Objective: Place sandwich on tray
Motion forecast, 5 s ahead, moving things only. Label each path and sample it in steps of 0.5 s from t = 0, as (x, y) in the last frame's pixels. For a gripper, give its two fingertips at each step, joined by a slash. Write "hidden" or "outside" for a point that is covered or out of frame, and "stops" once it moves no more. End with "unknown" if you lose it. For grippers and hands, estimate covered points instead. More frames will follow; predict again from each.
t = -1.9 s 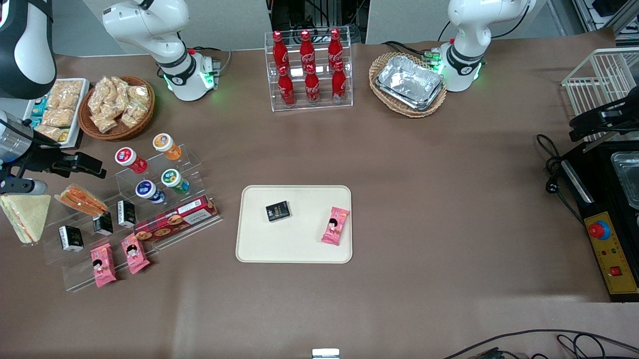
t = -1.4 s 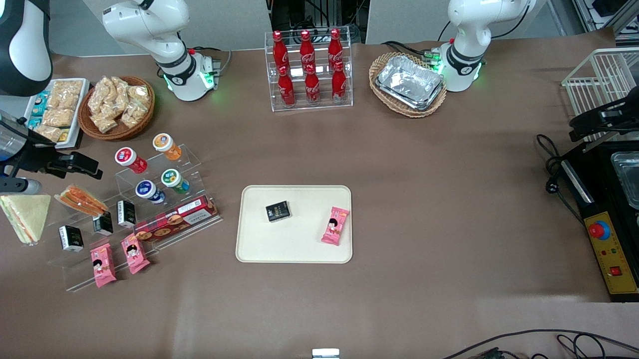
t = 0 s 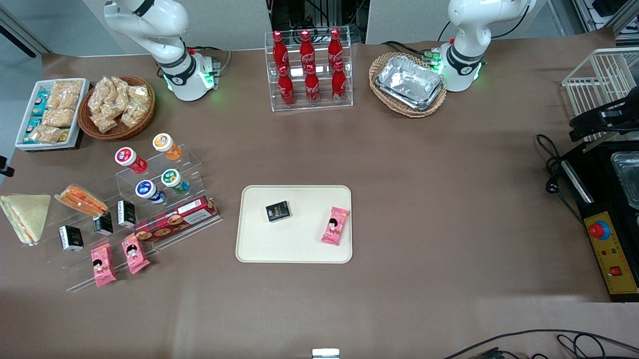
wrapped triangular sandwich: (27, 215) (27, 215) (27, 215) (27, 215) (27, 215) (27, 215) (27, 215) (27, 216) (21, 215) (18, 208) (39, 200)
left gripper: (13, 174)/(7, 163) (3, 183)/(0, 172) (7, 192)/(4, 181) (17, 199)/(11, 188) (24, 199)/(18, 188) (29, 201)/(24, 190) (31, 204)/(26, 194) (32, 207)/(27, 198) (23, 207)/(19, 200) (18, 199)/(14, 193) (38, 193)/(35, 187)

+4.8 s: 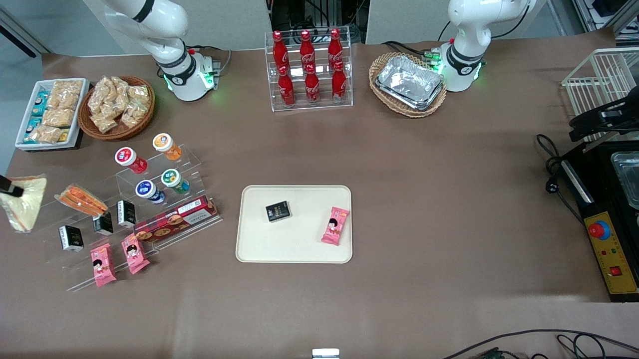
wrapped triangular sandwich: (24, 200) (58, 200) (114, 197) (172, 205) (229, 213) (255, 227) (270, 239) (283, 244) (289, 243) stops
left gripper: (23, 192)/(20, 186) (58, 194)/(55, 188) (112, 195)/(114, 189) (167, 209)/(170, 202) (220, 223)/(224, 214) (250, 237)/(253, 228) (263, 247)/(266, 238) (277, 250)/(279, 241) (284, 251)/(286, 241) (285, 256)/(286, 241) (277, 260)/(279, 242)

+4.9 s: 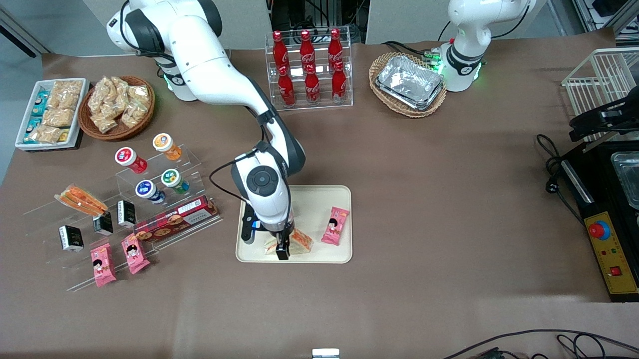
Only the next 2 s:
left gripper: (283, 259)/(285, 240) (247, 266)/(250, 249) (180, 257)/(190, 248) (120, 244)/(126, 235) (80, 225)/(82, 216)

